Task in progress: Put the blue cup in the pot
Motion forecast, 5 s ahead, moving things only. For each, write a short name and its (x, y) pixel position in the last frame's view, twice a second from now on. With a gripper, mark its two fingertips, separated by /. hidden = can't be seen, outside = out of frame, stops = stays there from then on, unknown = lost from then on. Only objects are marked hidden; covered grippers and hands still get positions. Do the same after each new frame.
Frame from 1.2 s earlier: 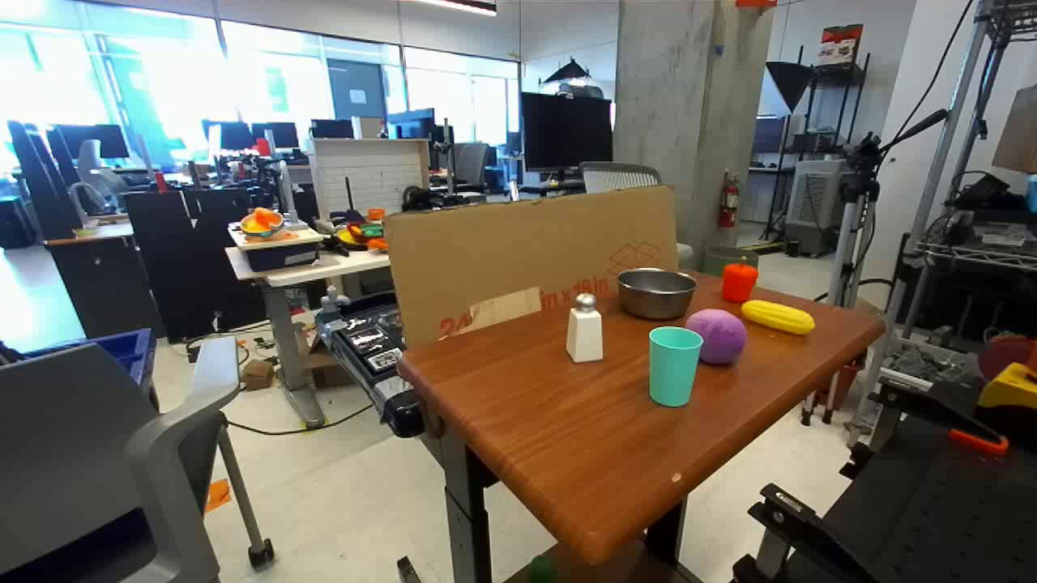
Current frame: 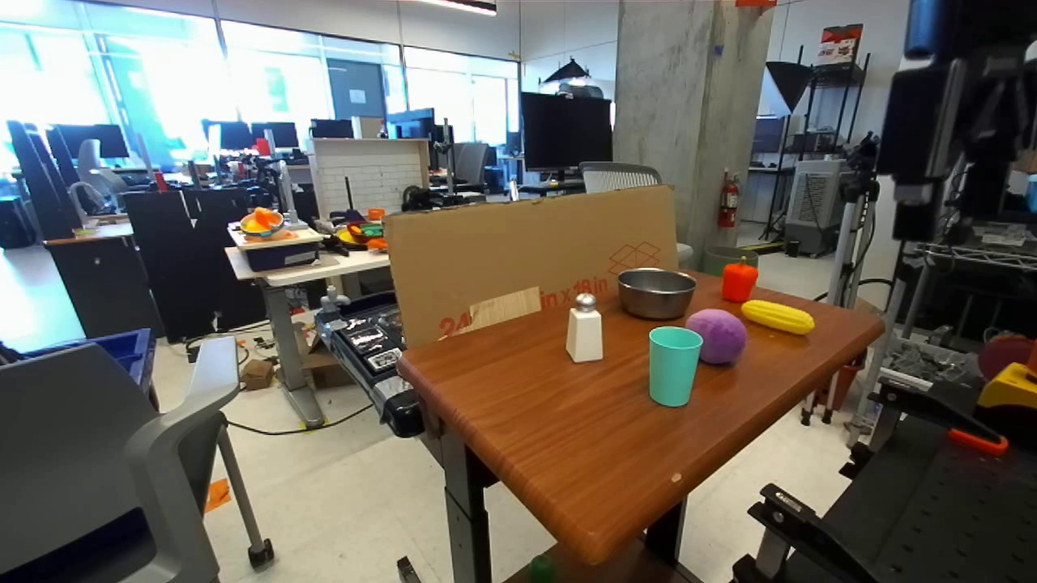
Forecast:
teal blue plastic cup: (674, 366) (674, 366) (674, 366) (676, 368) (685, 365) (686, 332) (676, 271) (666, 211) (671, 219) (676, 255) (670, 277)
gripper: (979, 215)/(919, 238) (863, 286)/(796, 315) (782, 302)/(715, 328) (746, 329)/(687, 355) (716, 349)/(694, 359) (713, 336)/(711, 336) (694, 260)/(692, 261) (676, 176)/(674, 176) (694, 212)/(692, 212) (692, 245)/(690, 246) (683, 264)/(680, 265)

